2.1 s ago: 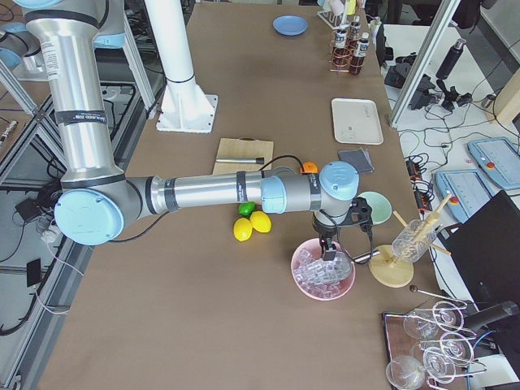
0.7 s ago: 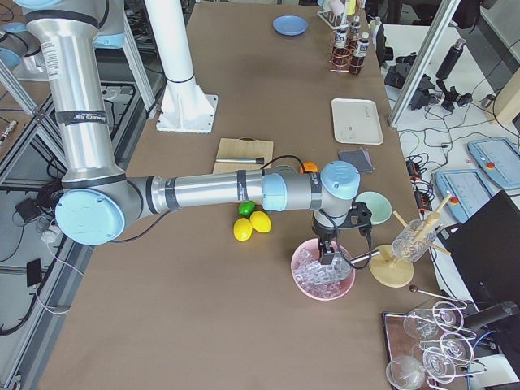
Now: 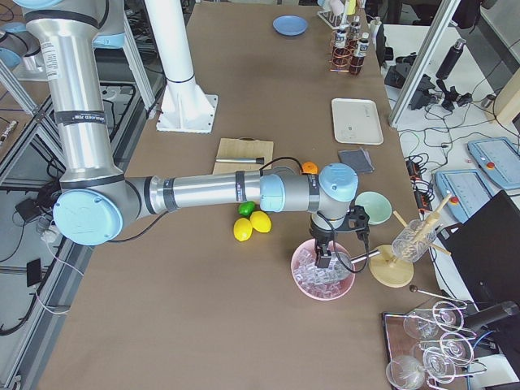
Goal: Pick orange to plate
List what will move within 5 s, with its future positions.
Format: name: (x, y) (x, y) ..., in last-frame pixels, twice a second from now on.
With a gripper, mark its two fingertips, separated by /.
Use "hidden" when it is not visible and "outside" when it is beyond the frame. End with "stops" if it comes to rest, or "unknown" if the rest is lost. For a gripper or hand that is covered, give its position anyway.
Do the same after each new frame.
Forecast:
right gripper: (322, 267)/(323, 258) (320, 268)/(320, 259) (317, 270)/(317, 260) (315, 270)/(315, 260) (314, 270)/(314, 260) (312, 270)/(312, 260) (310, 258)/(310, 249) (309, 241)/(307, 232) (306, 228)/(305, 219) stops

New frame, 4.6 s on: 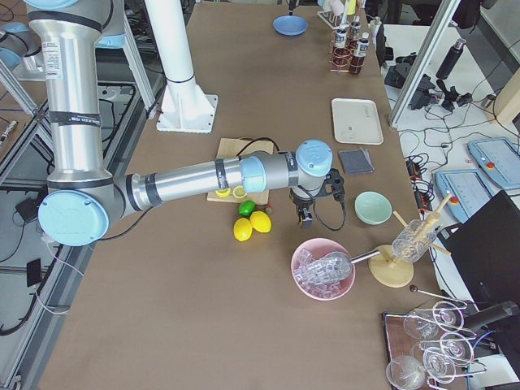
orange: hidden hidden hidden hidden (309, 171) (309, 171) (309, 170) (309, 169) (309, 167) (299, 127) (293, 112)
blue plate: (290, 25) (290, 25) (290, 25) (290, 25) (304, 38) (305, 59) (297, 81) (288, 97) (279, 113) stops
left gripper: (291, 16)/(291, 13) (292, 17)/(292, 14) (292, 18)/(292, 16) (293, 19)/(293, 17) (303, 30)/(303, 27) (302, 48)/(302, 46) (293, 68)/(293, 66) (284, 84)/(284, 82) (276, 100)/(276, 97) (285, 85)/(286, 81) (293, 77)/(293, 72)
right gripper: (306, 227)/(305, 219) (306, 227)/(304, 218) (306, 227)/(304, 218) (306, 227)/(304, 218) (313, 197)/(313, 188) (317, 176)/(316, 167) (316, 169)/(315, 160) (314, 172)/(312, 163) (312, 175)/(309, 165) (300, 135)/(299, 125) (294, 119)/(293, 109)

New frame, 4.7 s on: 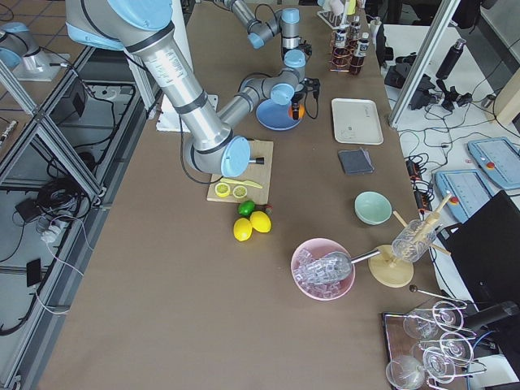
orange: (296, 111) (291, 112) (286, 112) (281, 113) stops
left gripper: (289, 79)/(290, 74) (295, 75)/(295, 70) (302, 72)/(300, 67) (308, 68)/(305, 64) outside outside outside outside outside outside outside
right gripper: (296, 119)/(296, 109) (292, 119)/(292, 109) (289, 119)/(288, 109) (285, 119)/(284, 110) (302, 175)/(300, 165) (320, 233)/(318, 224) (319, 280)/(318, 270) (313, 291)/(313, 281) (315, 289)/(315, 278) (316, 286)/(315, 276) (316, 283)/(315, 273)

